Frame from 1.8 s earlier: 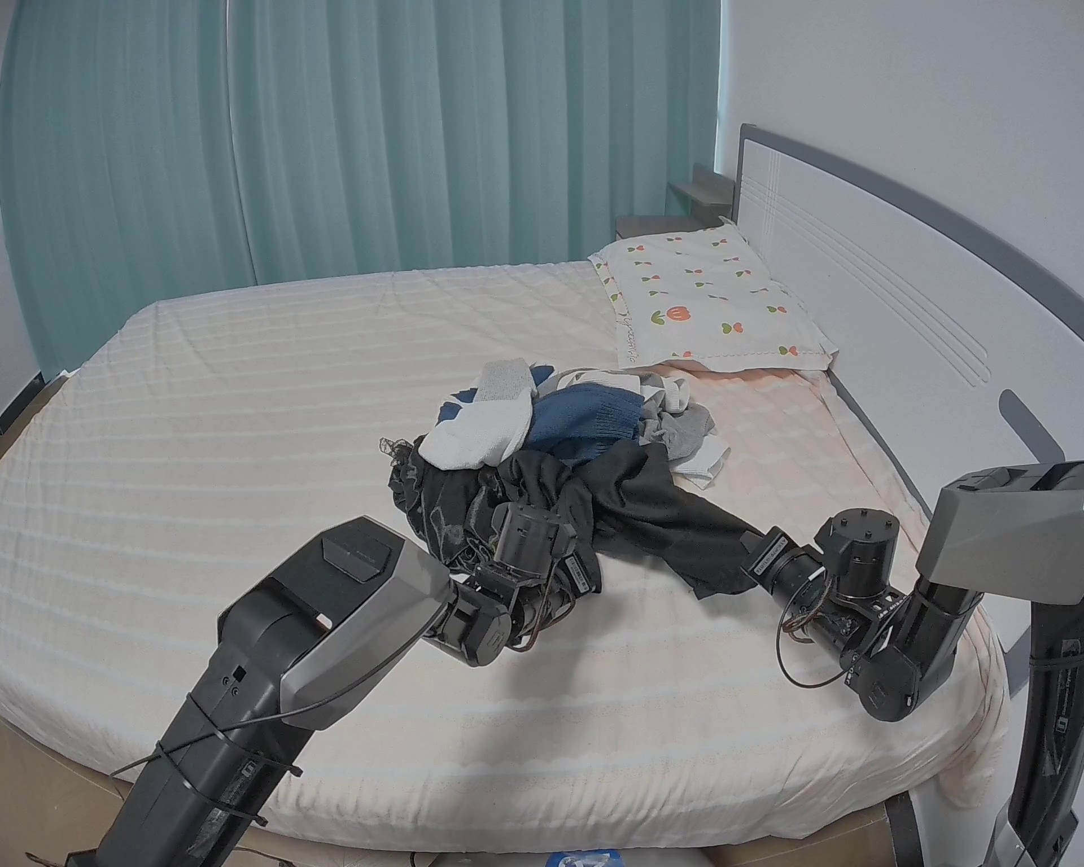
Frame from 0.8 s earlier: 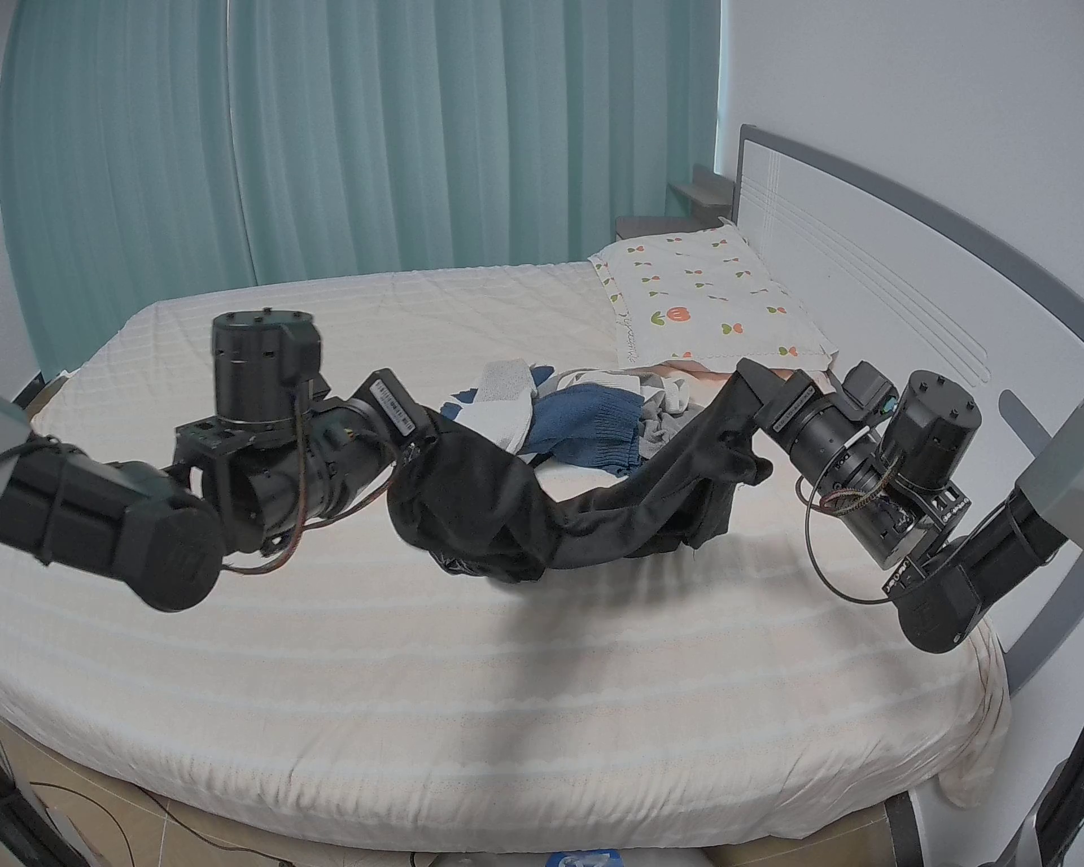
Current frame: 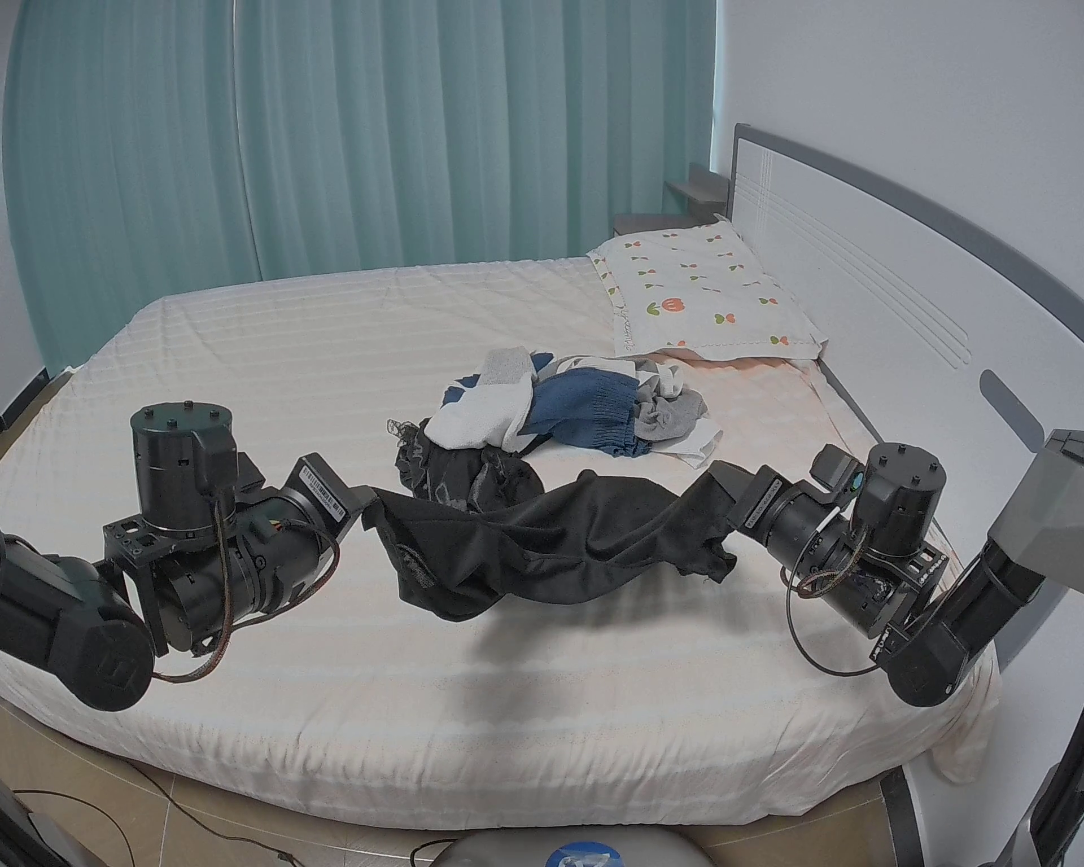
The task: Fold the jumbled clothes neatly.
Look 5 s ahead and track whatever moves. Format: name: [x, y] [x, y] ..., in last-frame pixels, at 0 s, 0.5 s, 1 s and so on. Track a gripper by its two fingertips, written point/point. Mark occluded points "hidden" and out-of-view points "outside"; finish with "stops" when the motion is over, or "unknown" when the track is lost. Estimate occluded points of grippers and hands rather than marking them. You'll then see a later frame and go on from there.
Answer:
black T-shirt: [550, 542] [548, 546] [546, 550] [549, 554] [554, 559] [559, 564] [562, 567] [569, 582] [572, 583] [562, 547] [577, 487]
robot's left gripper: [369, 498]/[372, 493] [343, 485]/[346, 481] [304, 450]/[307, 446] [292, 439]/[294, 434] [282, 430]/[285, 425] [282, 430]/[285, 425] [283, 432]/[285, 427] [291, 464]/[294, 459] [317, 542]/[320, 538] [273, 454]/[275, 448] [235, 251]/[237, 244]
robot's right gripper: [719, 462]/[722, 464] [716, 448]/[721, 451] [713, 402]/[718, 404] [693, 389]/[698, 391] [685, 382]/[690, 385] [685, 383]/[690, 385] [686, 385]/[691, 387] [702, 411]/[706, 414] [753, 469]/[756, 472] [859, 333]/[862, 337] [916, 50]/[918, 57]

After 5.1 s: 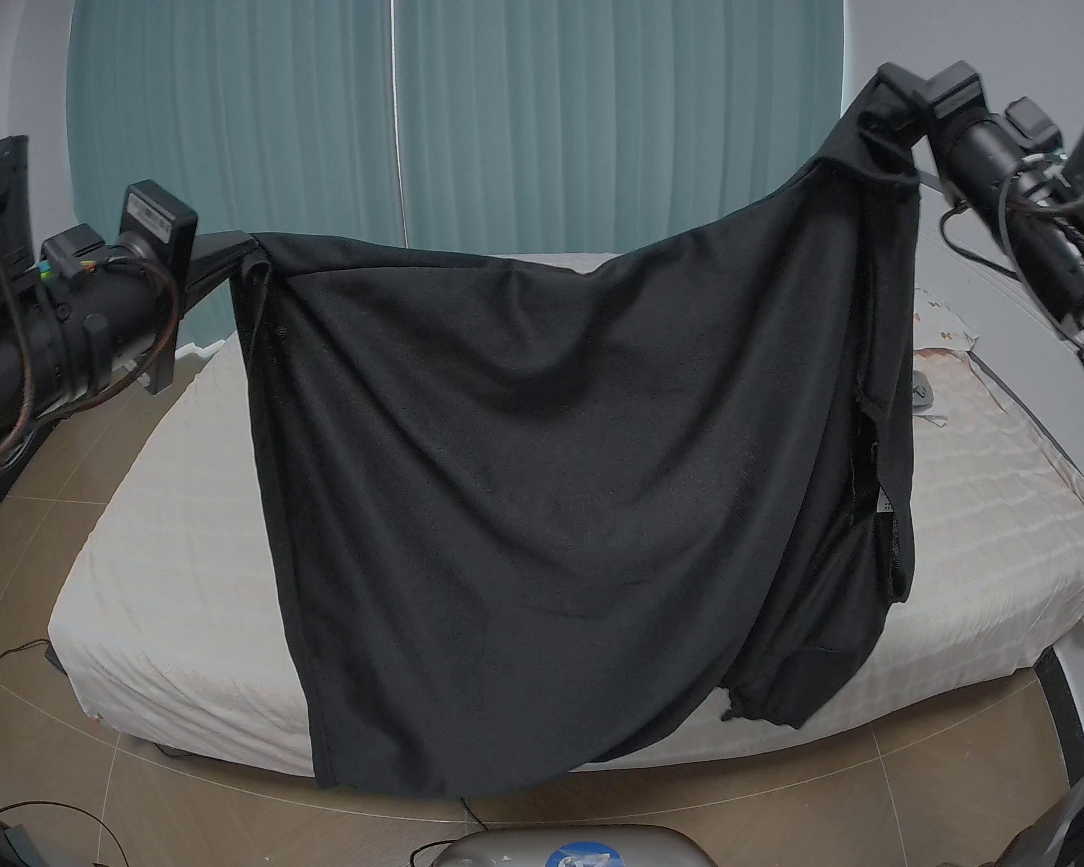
black T-shirt: [584, 474] [610, 488] [618, 545] [614, 579] [618, 606] stops
robot's left gripper: [250, 249]/[253, 242] [331, 325]/[334, 320] [385, 394]/[388, 389] [381, 404]/[406, 355] [367, 480]/[400, 419] [369, 532]/[405, 468] [343, 591]/[381, 524] [331, 629]/[368, 563] [334, 645]/[371, 580] [336, 649]/[373, 585] [338, 654]/[376, 591]
robot's right gripper: [884, 71]/[886, 77] [802, 158]/[806, 162] [763, 271]/[766, 274] [733, 314]/[782, 354] [738, 449]/[791, 475] [755, 474]/[807, 497] [776, 498]/[827, 519] [754, 513]/[808, 535] [725, 541]/[785, 557] [772, 543]/[776, 545] [794, 526]/[819, 543]

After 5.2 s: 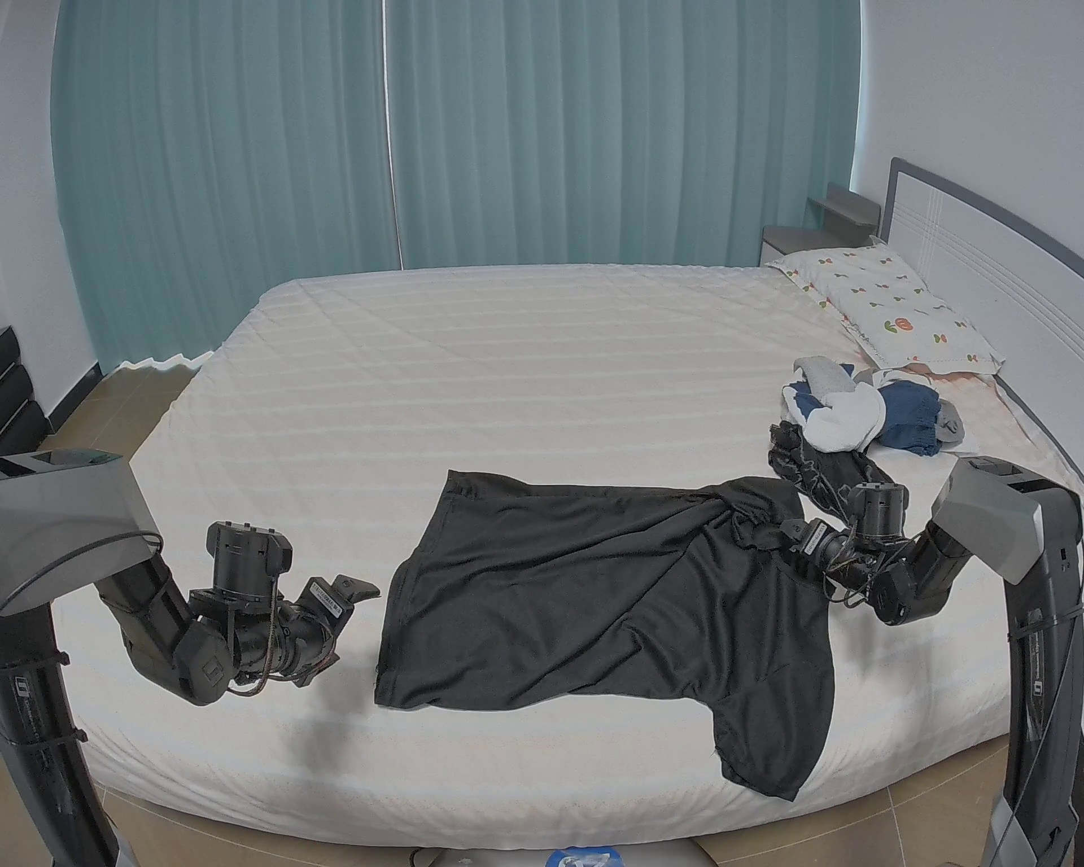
black T-shirt: [618, 606] [618, 606] [618, 606] [618, 606] [616, 617] [613, 628] [603, 652] stops
robot's left gripper: [338, 653]/[378, 592] [358, 677]/[413, 629] [366, 699]/[431, 662] [395, 689]/[399, 687] [380, 700]/[384, 698] [348, 752]/[352, 751] [337, 781]/[345, 780] [314, 756]/[391, 731] [341, 688]/[396, 631] [353, 678]/[399, 615] [350, 682]/[395, 619]
robot's right gripper: [788, 522]/[832, 554] [808, 587]/[853, 617] [806, 651]/[854, 667] [784, 695]/[833, 706] [787, 709]/[814, 713] [843, 717]/[846, 717] [864, 717]/[873, 717] [849, 636]/[895, 651] [779, 525]/[822, 565] [729, 511]/[772, 553] [737, 490]/[739, 492]

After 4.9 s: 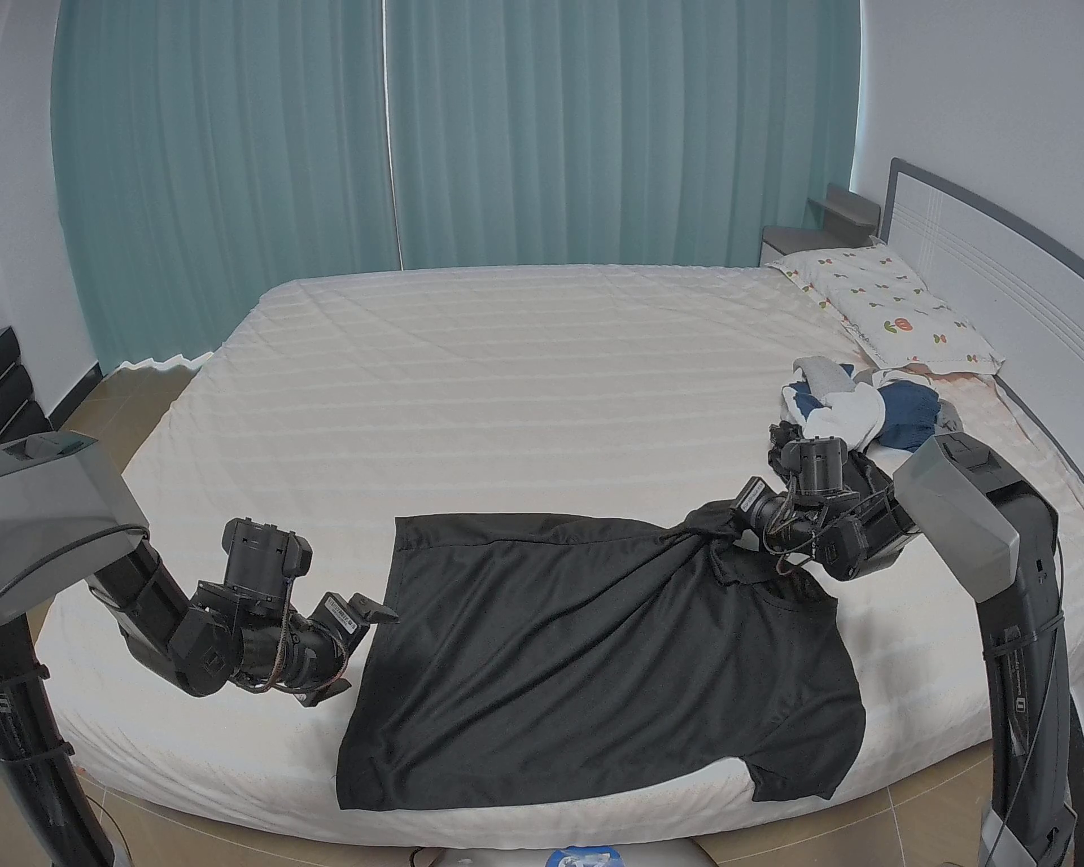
robot's right gripper: [738, 504]/[740, 506] [733, 411]/[739, 419] [705, 400]/[741, 440] [712, 498]/[755, 532] [737, 521]/[739, 523] [776, 455]/[778, 457] [764, 446]/[797, 475] [777, 495]/[817, 529] [808, 597]/[852, 622] [822, 638]/[864, 656] [837, 659]/[839, 660]

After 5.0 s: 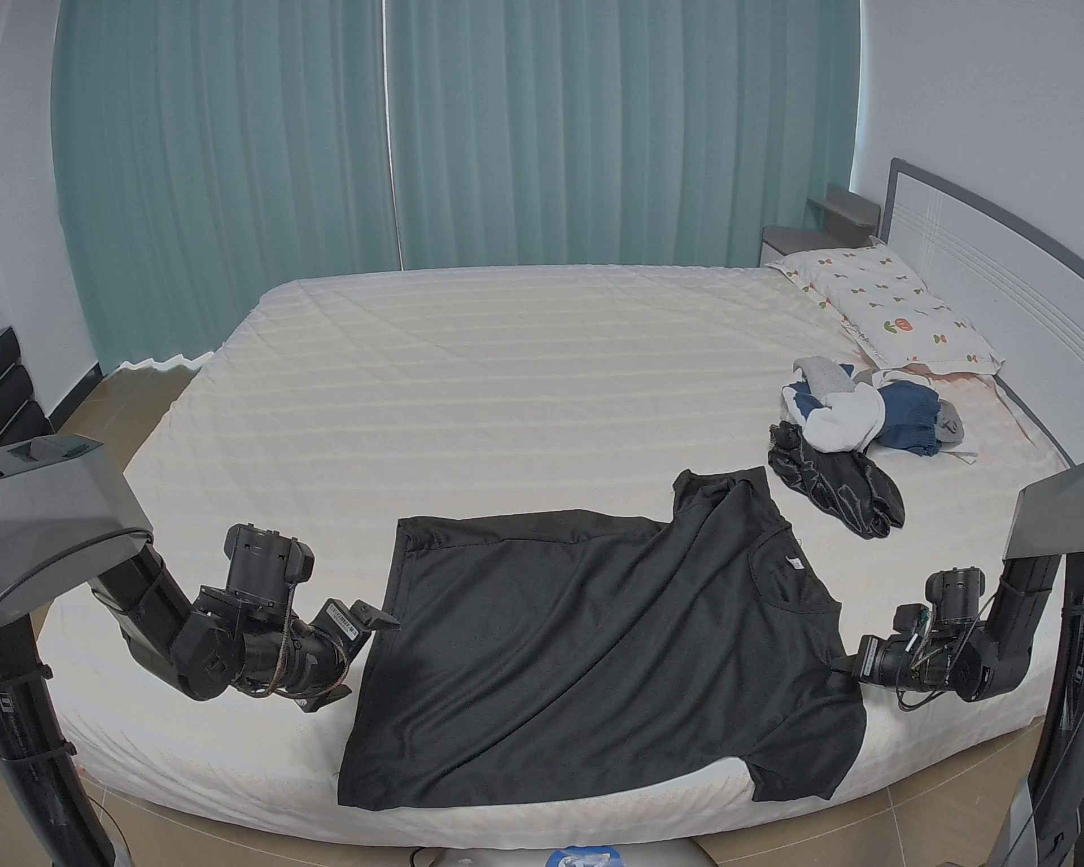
black T-shirt: [606, 647] [616, 649] [616, 649] [616, 618] [596, 618] [575, 618] [559, 624] [561, 654] [562, 677] stops
robot's left gripper: [351, 687]/[397, 625] [351, 689]/[398, 627] [352, 691]/[400, 629] [359, 696]/[407, 635] [367, 682]/[414, 619] [368, 675]/[413, 610] [358, 657]/[400, 590] [342, 621]/[380, 553] [321, 548]/[363, 493] [337, 550]/[379, 504] [340, 553]/[377, 515]
robot's right gripper: [837, 659]/[839, 660] [872, 691]/[874, 691] [859, 660]/[900, 678] [848, 625]/[888, 655] [841, 621]/[882, 651] [838, 618]/[878, 650] [824, 604]/[863, 641] [816, 616]/[857, 652] [817, 622]/[858, 658] [818, 631]/[860, 665] [816, 632]/[858, 666]

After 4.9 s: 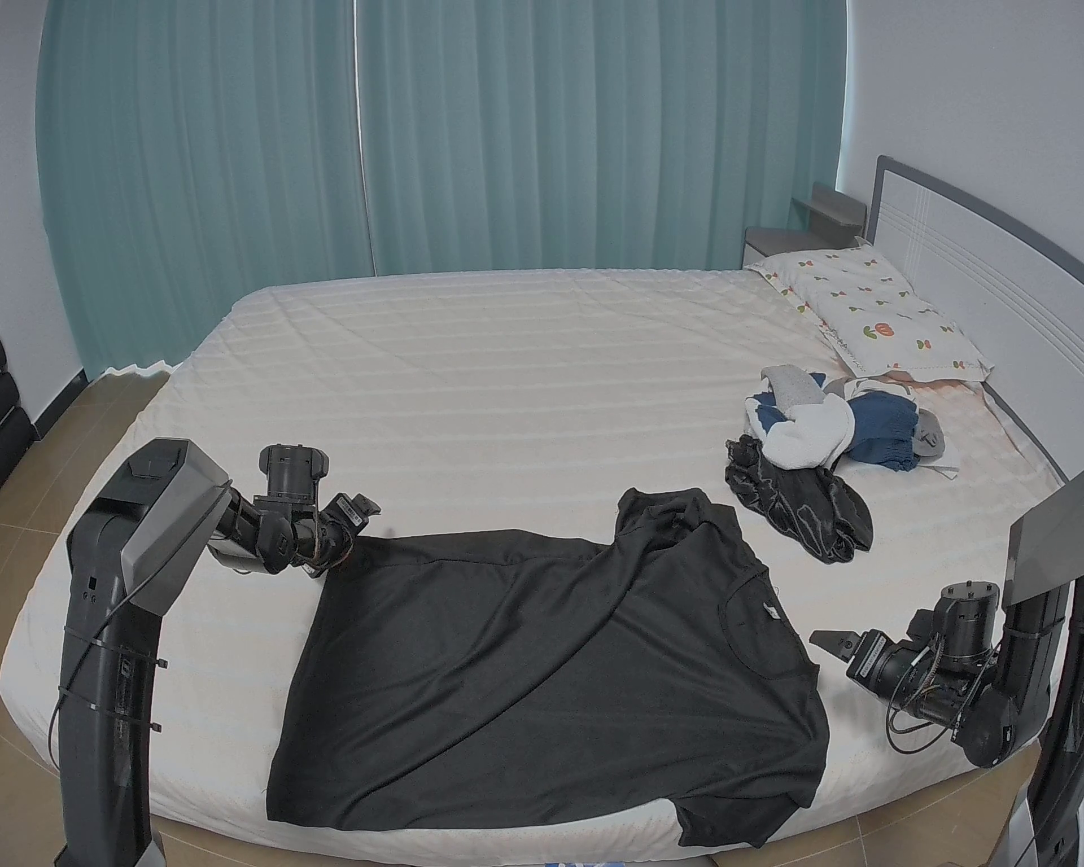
black T-shirt: [562, 677] [561, 676] [546, 673] [531, 670] [528, 669] [528, 669] [529, 669] [531, 668] [533, 667] [530, 664] [525, 659]
robot's left gripper: [337, 555]/[379, 510] [334, 523]/[336, 521] [300, 504]/[301, 501] [284, 517]/[286, 514] [291, 528]/[293, 525] [296, 533]/[297, 530] [296, 534]/[298, 531] [297, 533]/[299, 530] [296, 530]/[298, 528] [295, 529]/[296, 526] [293, 515]/[295, 512]
robot's right gripper: [816, 633]/[858, 667] [815, 633]/[857, 666] [815, 635]/[857, 669] [810, 610]/[853, 643] [750, 534]/[798, 566] [673, 509]/[730, 523] [682, 510]/[694, 513] [721, 500]/[725, 501] [697, 463]/[746, 489] [693, 492]/[741, 516] [728, 484]/[730, 485]

